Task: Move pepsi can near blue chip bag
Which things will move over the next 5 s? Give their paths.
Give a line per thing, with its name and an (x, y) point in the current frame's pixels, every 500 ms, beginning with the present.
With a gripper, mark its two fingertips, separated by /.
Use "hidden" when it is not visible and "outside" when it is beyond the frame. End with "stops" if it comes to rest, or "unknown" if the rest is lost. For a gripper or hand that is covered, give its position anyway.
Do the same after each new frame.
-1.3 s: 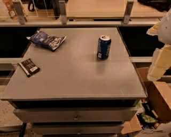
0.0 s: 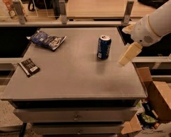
blue pepsi can: (104, 47) (104, 47) (104, 47) (98, 47) (94, 48) (92, 47) (90, 46) (85, 44) (76, 40) (69, 35) (65, 34)
robot gripper: (120, 65)/(123, 30) (109, 63)/(113, 33) (98, 61)/(104, 36) (93, 60)/(98, 39) (89, 56)/(92, 44) (88, 53)/(91, 42) (85, 52)/(88, 41) (80, 51)/(83, 39) (72, 46)/(74, 35) (64, 42)/(67, 31) (60, 40)/(63, 30)

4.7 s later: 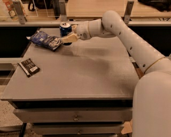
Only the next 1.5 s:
blue pepsi can: (66, 34) (65, 34) (65, 36) (66, 38)
robot gripper: (61, 40)/(64, 30) (60, 41)/(63, 30) (60, 45)/(64, 30) (61, 49)/(65, 30)

